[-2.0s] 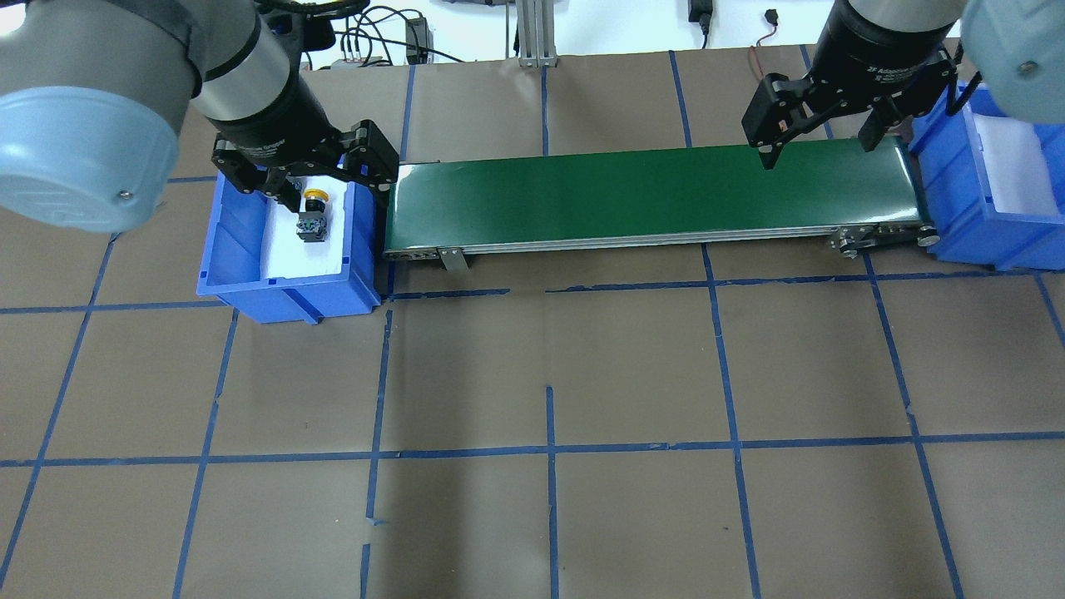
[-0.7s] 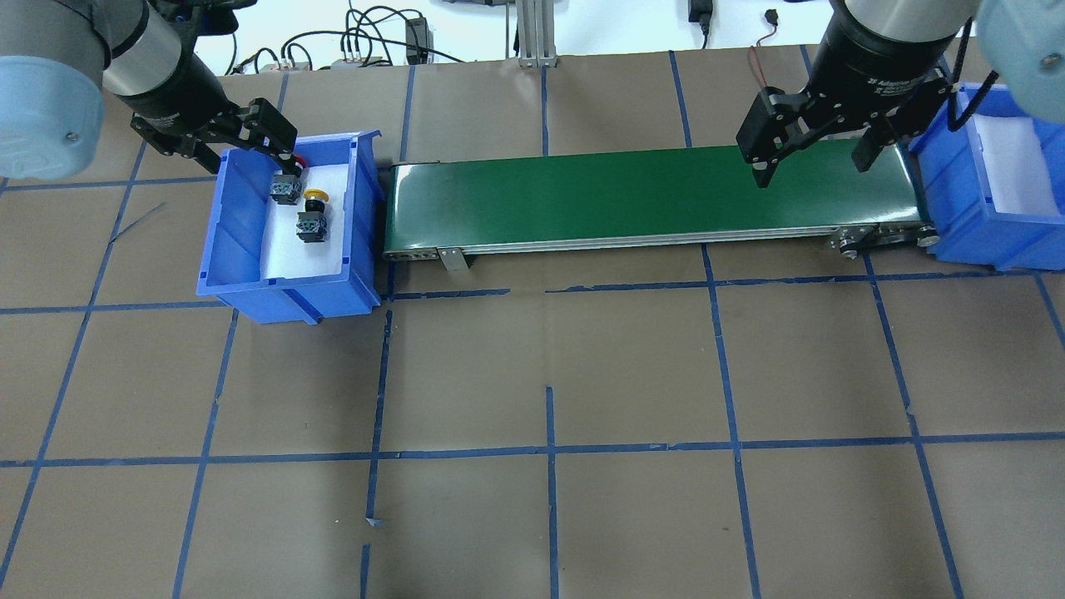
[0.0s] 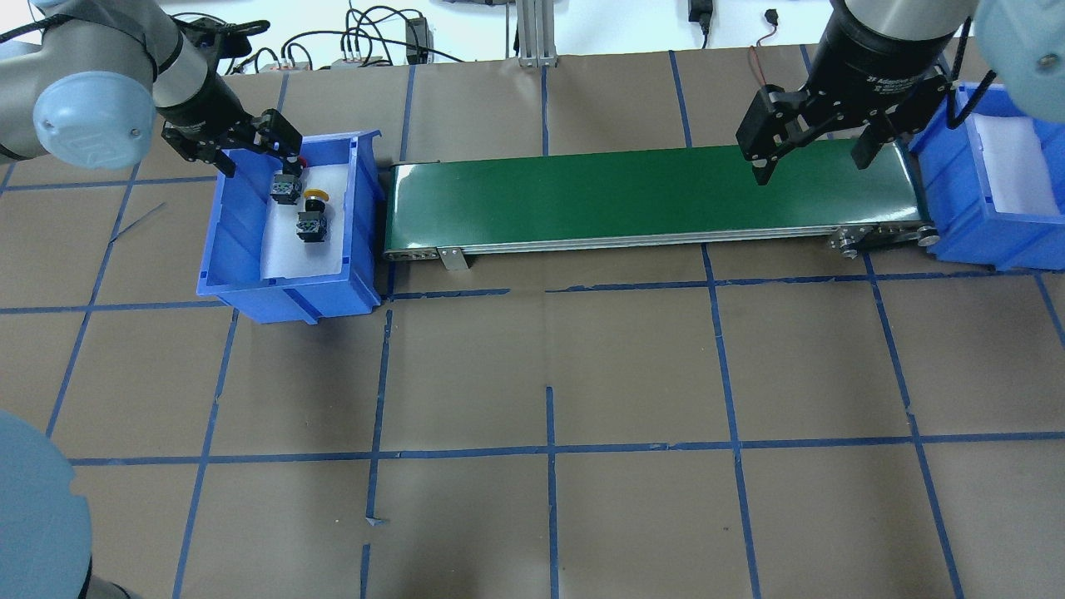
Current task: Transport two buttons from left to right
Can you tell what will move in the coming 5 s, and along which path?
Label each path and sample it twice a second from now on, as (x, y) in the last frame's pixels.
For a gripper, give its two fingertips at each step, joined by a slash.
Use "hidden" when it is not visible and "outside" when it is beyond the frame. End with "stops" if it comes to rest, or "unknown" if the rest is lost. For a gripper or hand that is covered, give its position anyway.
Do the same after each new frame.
yellow push button: (311, 216) (311, 216) (311, 216) (311, 216) (311, 216) (300, 201) (289, 186) (278, 171) (332, 164) (382, 163) (407, 182)
robot's left gripper: (237, 172)/(296, 169) (260, 190)/(310, 188) (276, 208)/(323, 206) (285, 217)/(329, 215) (289, 221)/(332, 219) (293, 226)/(331, 224) (301, 205)/(324, 205) (272, 181)/(298, 182) (315, 171)/(343, 170) (375, 174)/(400, 175) (403, 193)/(428, 195)

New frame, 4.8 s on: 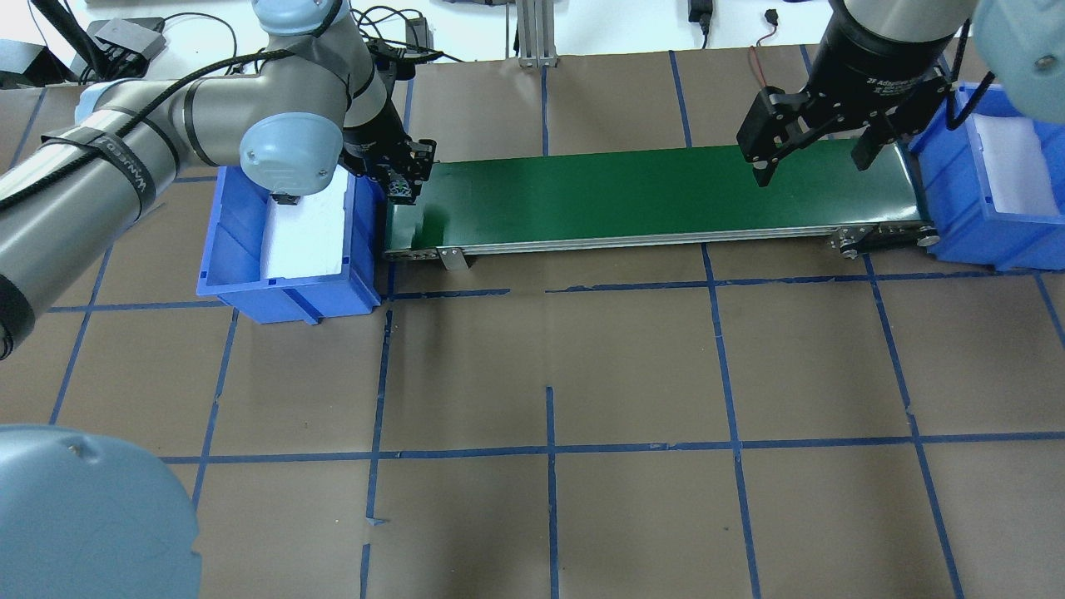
yellow push button: (399, 176) (418, 190) (434, 199) (443, 197) (452, 196) (460, 195) (469, 195) (478, 195) (487, 194) (496, 193) (504, 192)
robot's left gripper: (390, 186)/(416, 187) (408, 194)/(435, 196) (381, 173)/(440, 178) (310, 149)/(373, 147) (267, 155)/(331, 153) (257, 164)/(320, 166) (256, 178)/(318, 181) (256, 170)/(311, 185) (270, 162)/(310, 192) (280, 151)/(308, 191) (287, 153)/(307, 197)

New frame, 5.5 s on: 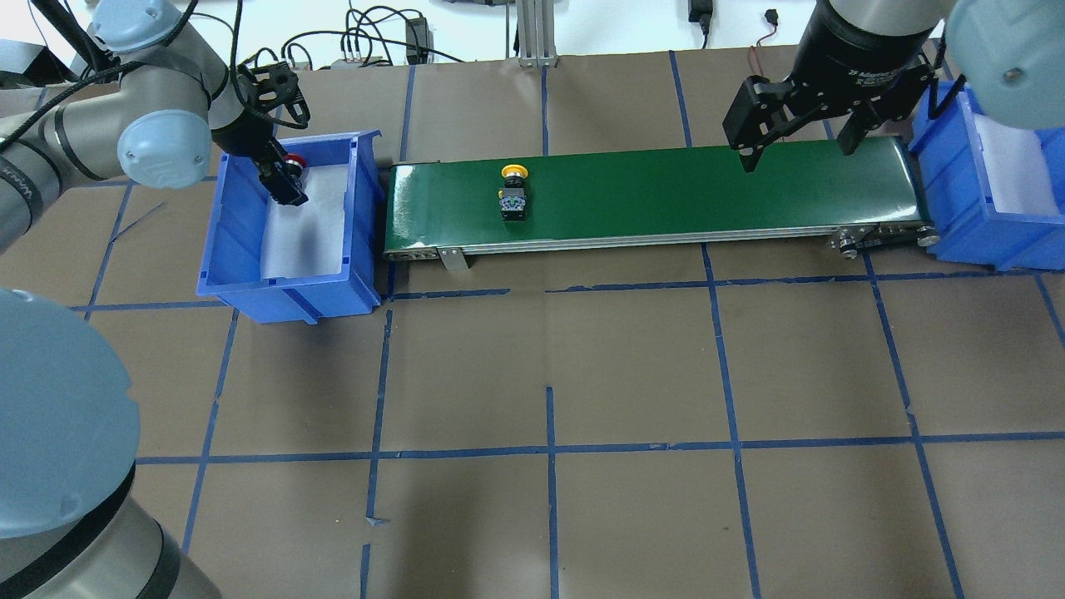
yellow push button: (514, 191) (522, 191) (530, 191) (540, 190) (549, 190) (557, 190) (566, 189) (575, 188) (584, 188) (592, 188) (601, 188)
robot's right gripper: (748, 164)/(838, 150) (742, 164)/(832, 153) (709, 162)/(794, 156) (677, 155)/(757, 151) (649, 140)/(722, 140) (633, 146)/(701, 147) (619, 156)/(683, 163) (598, 166)/(660, 177) (575, 179)/(636, 189) stops

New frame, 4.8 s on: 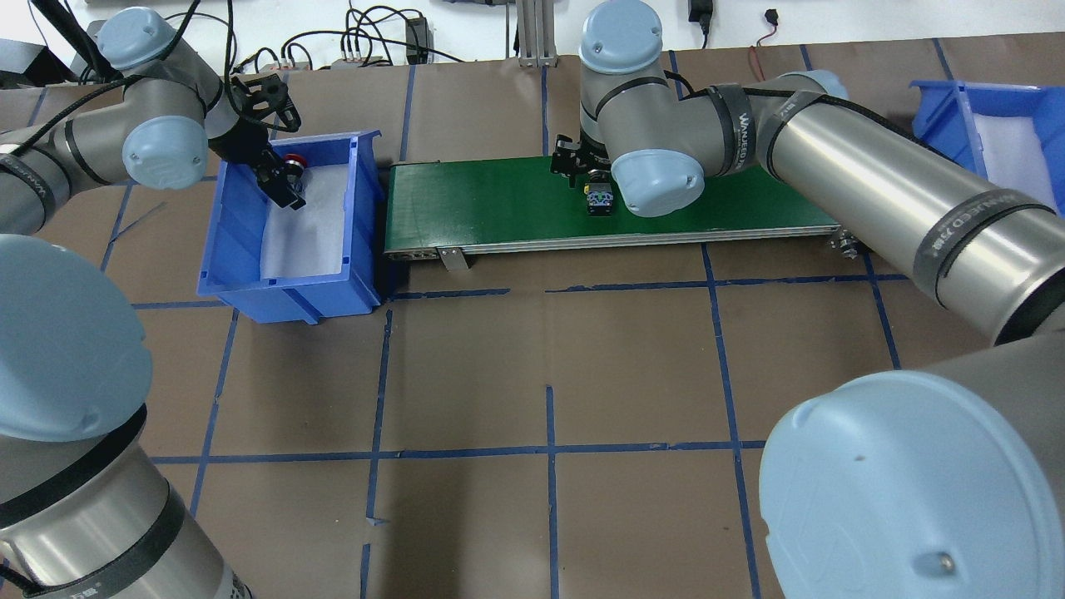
yellow push button: (597, 188) (606, 187) (665, 176) (759, 157) (853, 139) (980, 145) (1047, 144) (1052, 150) (1039, 161) (1022, 176) (1013, 184)
robot's left gripper: (282, 168)/(300, 204) (288, 173)/(300, 198) (288, 169)/(295, 185) (277, 152)/(285, 169) (265, 150)/(282, 185) (269, 161)/(287, 201) (273, 164)/(291, 204) (271, 161)/(290, 201) (272, 156)/(291, 196) (278, 160)/(296, 199) (281, 166)/(298, 204)
robot's right gripper: (577, 183)/(635, 190) (585, 185)/(634, 190) (603, 183)/(629, 185) (667, 150)/(695, 149) (817, 135)/(848, 131) (959, 145)/(993, 143) (1044, 146)/outside (1040, 143)/outside (1020, 160)/(1052, 161) (1006, 175)/(1036, 176) (996, 185)/(1025, 185)

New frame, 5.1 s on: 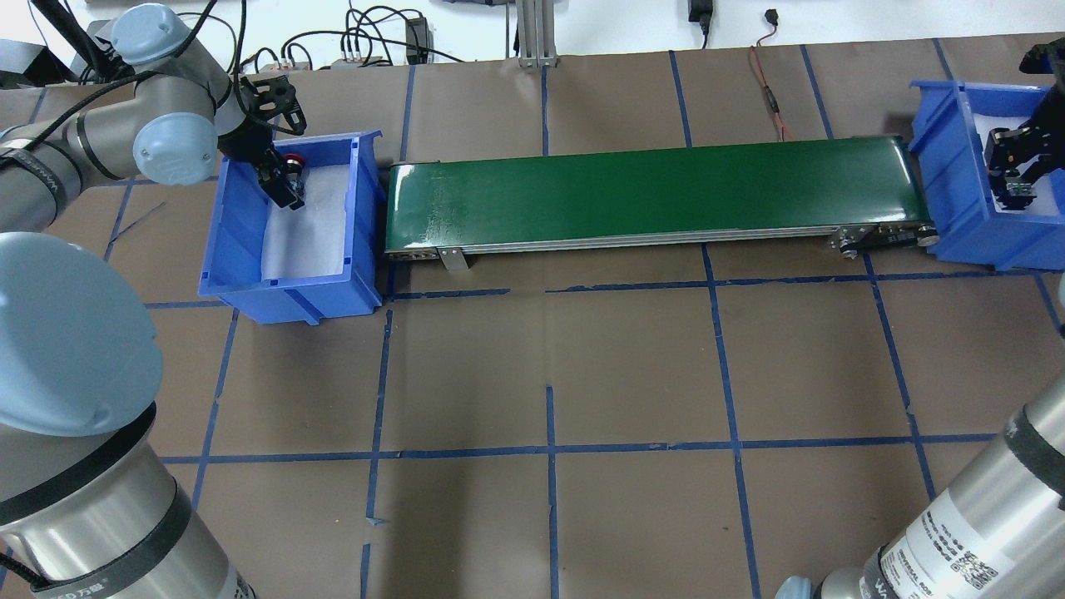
red push button: (291, 178) (293, 180) (293, 180) (293, 180) (293, 180) (293, 180) (293, 180) (299, 183) (291, 172) (282, 160) (271, 140)
robot's left gripper: (281, 166)/(299, 204) (285, 173)/(297, 200) (282, 168)/(293, 192) (276, 161)/(287, 185) (275, 162)/(293, 201) (280, 170)/(297, 208) (282, 172)/(299, 211) (289, 184)/(299, 206) (285, 176)/(295, 198) (271, 160)/(282, 183) (253, 140)/(265, 166)
robot's right gripper: (996, 185)/(1025, 186) (998, 190)/(1027, 191) (1007, 194)/(1036, 195) (1006, 195)/(1037, 196) (1004, 194)/(1038, 195) (1020, 166)/(1059, 166) (1023, 85)/outside (943, 49)/(1017, 37) (810, 38)/(885, 19) (760, 98)/(837, 78) (764, 179)/(842, 157)

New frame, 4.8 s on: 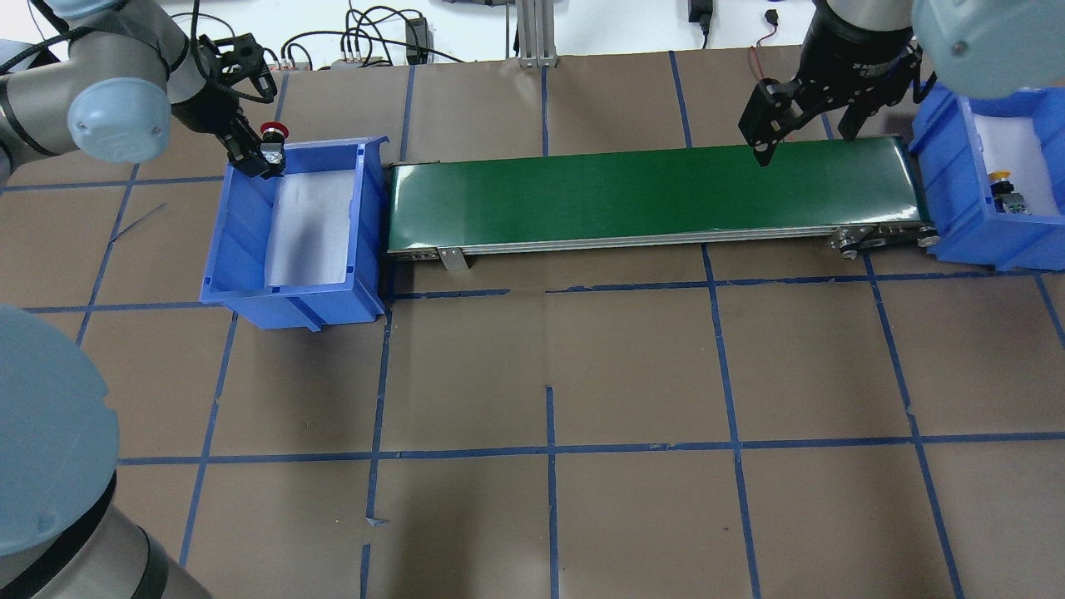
red push button: (273, 150) (277, 129) (333, 125) (398, 145) (438, 171) (454, 188) (462, 190) (470, 189) (479, 188) (487, 187) (496, 187)
robot's left gripper: (260, 148)/(271, 173) (261, 129)/(273, 156) (320, 127)/(332, 154) (387, 145)/(402, 170) (428, 162)/(444, 186) (426, 160)/(458, 202) (364, 134)/(403, 174) (286, 149)/(330, 183) (285, 170)/(331, 204) (286, 202)/(334, 238) (287, 207)/(337, 240)

